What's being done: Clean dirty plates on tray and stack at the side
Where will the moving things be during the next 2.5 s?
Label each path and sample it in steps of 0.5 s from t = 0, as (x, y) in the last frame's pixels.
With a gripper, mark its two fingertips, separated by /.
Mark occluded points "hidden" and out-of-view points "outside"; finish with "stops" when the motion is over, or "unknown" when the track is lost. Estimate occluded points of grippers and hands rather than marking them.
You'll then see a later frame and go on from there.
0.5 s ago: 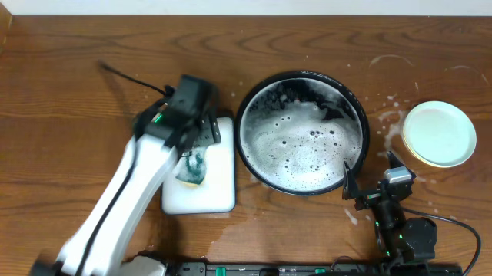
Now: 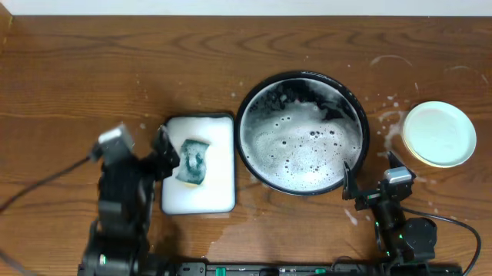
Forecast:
robot's left gripper: (130, 142)/(162, 128) (119, 163)/(148, 150) (129, 162)/(156, 151) stops

